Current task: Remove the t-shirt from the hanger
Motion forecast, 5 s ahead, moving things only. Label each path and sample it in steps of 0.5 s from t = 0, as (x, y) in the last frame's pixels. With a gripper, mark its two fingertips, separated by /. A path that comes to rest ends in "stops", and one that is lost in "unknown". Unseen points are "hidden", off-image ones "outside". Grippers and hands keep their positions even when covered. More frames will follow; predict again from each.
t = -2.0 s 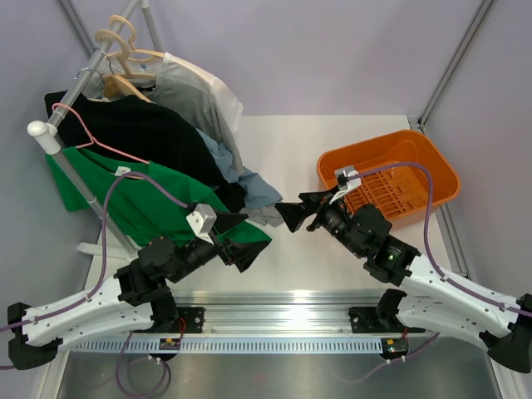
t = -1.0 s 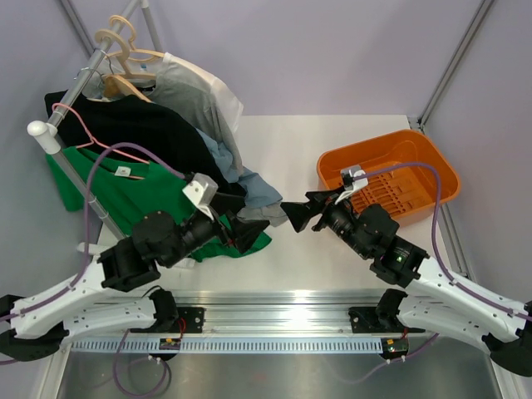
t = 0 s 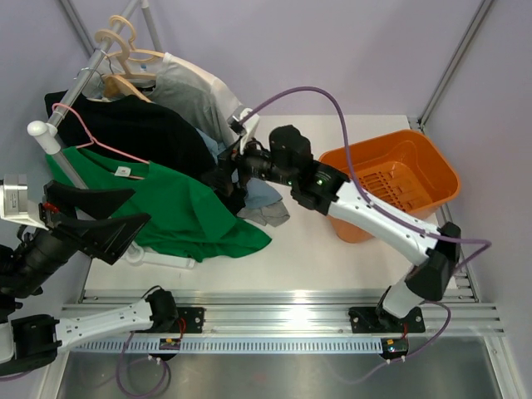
green t-shirt: (160, 208) (160, 208) (160, 208) (161, 204) (165, 198) (167, 195) (196, 205) (241, 225) (247, 259) (244, 260) (233, 266)
pink wire hanger: (111, 153) (111, 153) (112, 153) (119, 145) (125, 135) (132, 129) (178, 152) (227, 182) (232, 227) (229, 233) (226, 244)
robot's left gripper: (134, 190)/(148, 213) (144, 200)/(156, 227) (144, 202)/(157, 230) (145, 202)/(159, 229) (139, 201)/(152, 229) (136, 203)/(151, 227) (140, 200)/(157, 222) (171, 200)/(188, 231) (220, 204)/(232, 233) (221, 213)/(228, 241) (230, 233)/(230, 235)
robot's right gripper: (203, 178)/(218, 158) (177, 186)/(189, 168) (174, 182)/(176, 179) (180, 175)/(180, 175) (192, 160)/(192, 160) (191, 156)/(191, 156) (240, 182)/(240, 182) (302, 218)/(302, 218) (303, 247)/(303, 247) (305, 252)/(305, 252) (306, 256)/(306, 256)

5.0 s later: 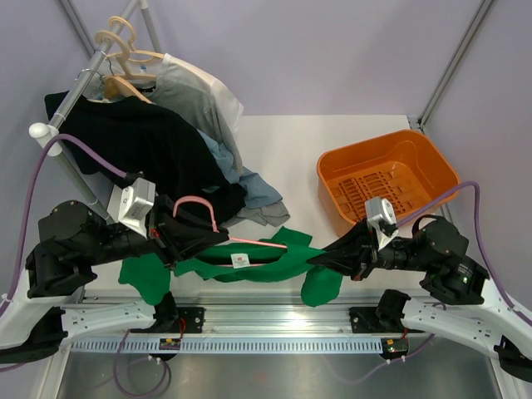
green t-shirt: (233, 266) (230, 267) (222, 266) (217, 261) (223, 258) (231, 276) (262, 248) (258, 256) stops
pink wire hanger: (226, 244) (215, 245) (206, 242) (193, 238) (196, 225) (203, 209) (211, 223) (205, 255) (200, 278) (201, 278) (204, 278)
robot's left gripper: (230, 233)/(230, 235) (224, 230)/(224, 230) (211, 223)/(211, 223) (190, 221)/(190, 221) (172, 216)/(172, 216) (178, 201)/(178, 201) (194, 209)/(194, 209) (191, 244)/(191, 244) (198, 266)/(198, 266) (204, 267)/(204, 267) (209, 267)/(209, 267)
robot's right gripper: (306, 256)/(306, 256) (297, 257)/(301, 229) (297, 251)/(306, 228) (313, 215)/(313, 215) (324, 200)/(324, 200) (288, 216)/(288, 216) (302, 165)/(302, 165) (279, 185)/(300, 175) (300, 230)/(306, 205) (284, 270)/(284, 251) (283, 271)/(282, 251)

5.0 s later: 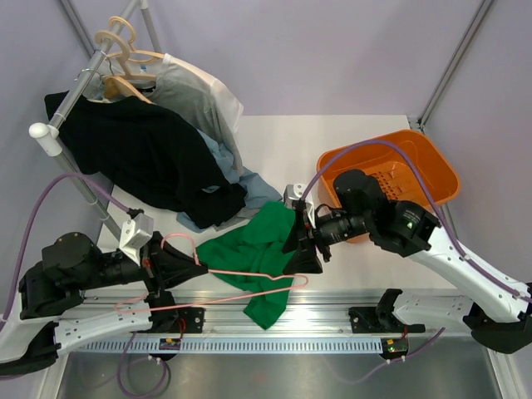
pink wire hanger: (205, 278) (212, 277) (212, 268) (213, 253) (214, 235) (206, 203) (157, 151) (130, 129) (119, 131) (116, 135) (110, 137)
robot's left gripper: (209, 267)/(209, 267) (219, 266)/(219, 266) (220, 260)/(220, 260) (209, 240)/(214, 266) (177, 216)/(185, 247) (141, 213)/(138, 245) (146, 219)/(133, 262) (143, 219)/(129, 263) (150, 219)/(138, 262) (161, 217)/(156, 258) (182, 214)/(192, 244)
robot's right gripper: (283, 271)/(282, 251) (285, 274)/(283, 253) (283, 280)/(283, 264) (287, 262)/(287, 262) (290, 249)/(290, 249) (275, 223)/(275, 223) (224, 177)/(224, 177) (189, 158)/(189, 158) (175, 156)/(175, 156) (169, 165)/(178, 152) (216, 190)/(238, 169)

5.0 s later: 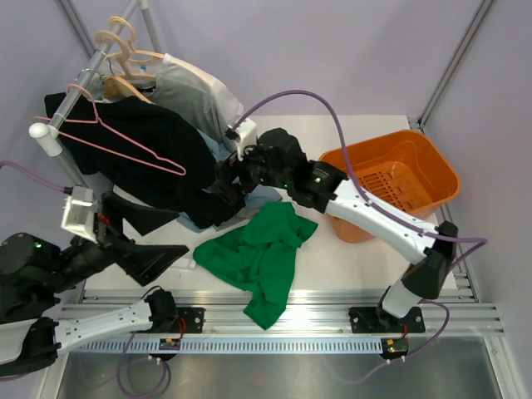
green t-shirt: (258, 256) (258, 256) (258, 259) (270, 254) (327, 187) (362, 163) (379, 176) (388, 189) (382, 196) stops
pink wire hanger: (110, 136) (118, 140) (111, 137) (119, 139) stops
robot's left gripper: (179, 213)/(188, 245) (204, 224)/(223, 244) (200, 229)/(218, 247) (197, 231)/(212, 250) (193, 231)/(207, 250) (213, 234)/(231, 251) (220, 231)/(241, 246) (225, 226)/(248, 237) (232, 224)/(257, 237) (231, 220)/(257, 234) (228, 217)/(253, 233)
robot's right gripper: (213, 188)/(234, 167) (248, 231)/(272, 218) (255, 242)/(276, 232) (275, 228)/(276, 228) (347, 115)/(348, 115) (395, 135)/(396, 135) (406, 144)/(408, 145) (400, 157)/(413, 165) (376, 143)/(401, 154) (293, 204)/(319, 197) (296, 213)/(319, 205)

